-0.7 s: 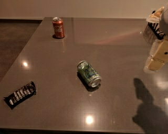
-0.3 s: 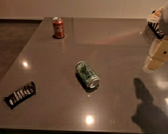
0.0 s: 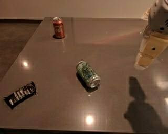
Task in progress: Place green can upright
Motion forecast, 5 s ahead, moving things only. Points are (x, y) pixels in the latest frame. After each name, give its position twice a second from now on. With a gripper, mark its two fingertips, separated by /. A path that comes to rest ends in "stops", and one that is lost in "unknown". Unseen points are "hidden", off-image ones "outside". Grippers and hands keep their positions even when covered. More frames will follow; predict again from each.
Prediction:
green can: (88, 74) (88, 74) (88, 74) (89, 74) (88, 75) (88, 74) (88, 75) (88, 74) (87, 67) (86, 58) (86, 51)
robot gripper: (139, 68)/(143, 18) (114, 67)/(125, 23) (97, 69)/(115, 33) (85, 71)/(110, 43) (74, 74)/(104, 52) (72, 77)/(101, 57) (72, 79)/(99, 62) (78, 78)/(92, 67) (78, 71)/(90, 61) (77, 60)/(88, 51) (76, 53)/(86, 44)

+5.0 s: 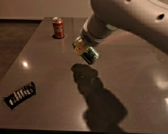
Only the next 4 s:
green can: (86, 51) (86, 51) (84, 48) (82, 43) (80, 38) (82, 39) (84, 42) (79, 46) (61, 50)
robot gripper: (76, 53)/(86, 44) (77, 53)/(87, 44) (76, 49)/(86, 40) (75, 44)/(86, 35) (73, 38)/(85, 29) (75, 40)/(87, 30) (74, 43)/(91, 30) (72, 47)/(96, 30) (71, 51)/(99, 31)

